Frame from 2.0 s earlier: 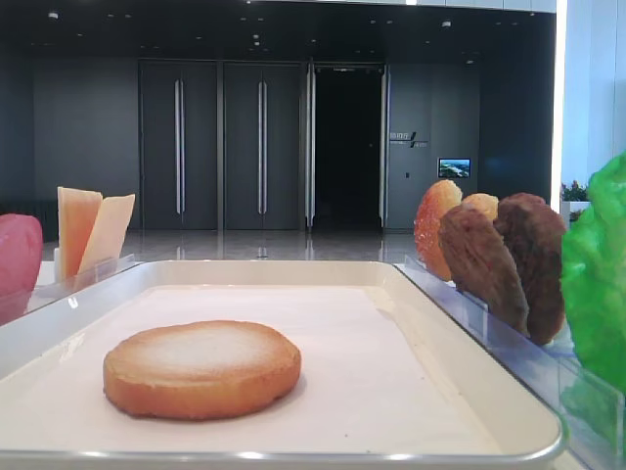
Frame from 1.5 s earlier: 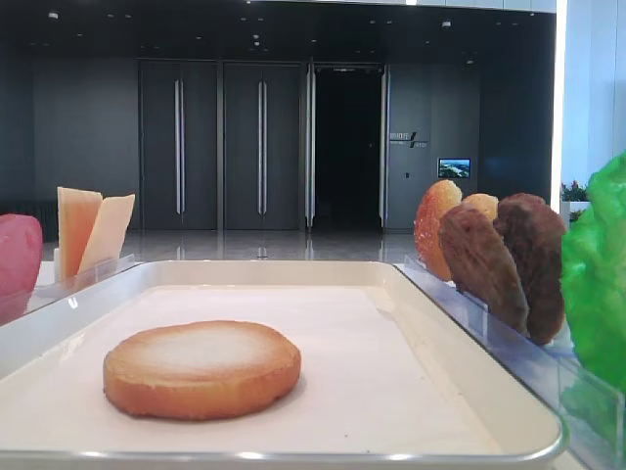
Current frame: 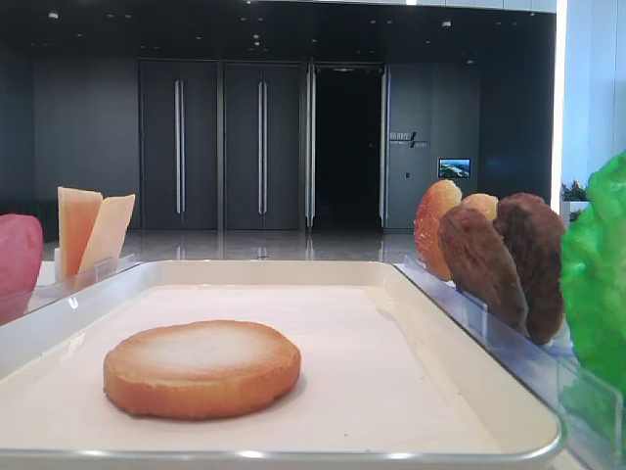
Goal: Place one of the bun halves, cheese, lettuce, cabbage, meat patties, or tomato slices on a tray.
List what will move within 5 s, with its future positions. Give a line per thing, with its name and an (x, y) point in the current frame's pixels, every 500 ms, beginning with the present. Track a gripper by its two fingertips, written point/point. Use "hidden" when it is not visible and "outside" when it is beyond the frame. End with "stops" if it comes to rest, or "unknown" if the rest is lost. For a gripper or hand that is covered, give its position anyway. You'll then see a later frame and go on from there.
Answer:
green lettuce leaf: (614, 274) (614, 274) (614, 274) (614, 274) (614, 274) (614, 274) (570, 210) (525, 143) (461, 91) (305, 125) (148, 158)
robot's right gripper: outside outside outside outside outside (620, 170)/outside outside outside outside outside (124, 48)/(133, 61)

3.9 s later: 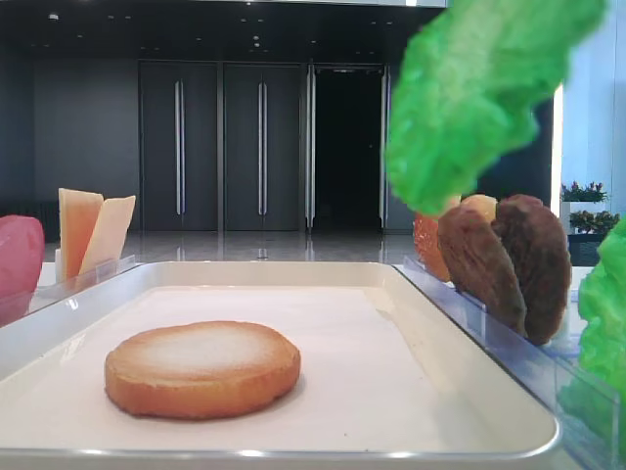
green lettuce leaf: (486, 86) (330, 119) (173, 152) (78, 196) (131, 254) (161, 276) (173, 299) (196, 326) (199, 342) (201, 347) (201, 347)
robot's right gripper: outside outside (128, 27)/(137, 41) (118, 142)/(127, 153) (169, 179)/(177, 188) (200, 208)/(208, 215) (223, 233)/(231, 240) (204, 222)/(283, 278) (254, 142)/(334, 196) (545, 108)/(618, 130) outside

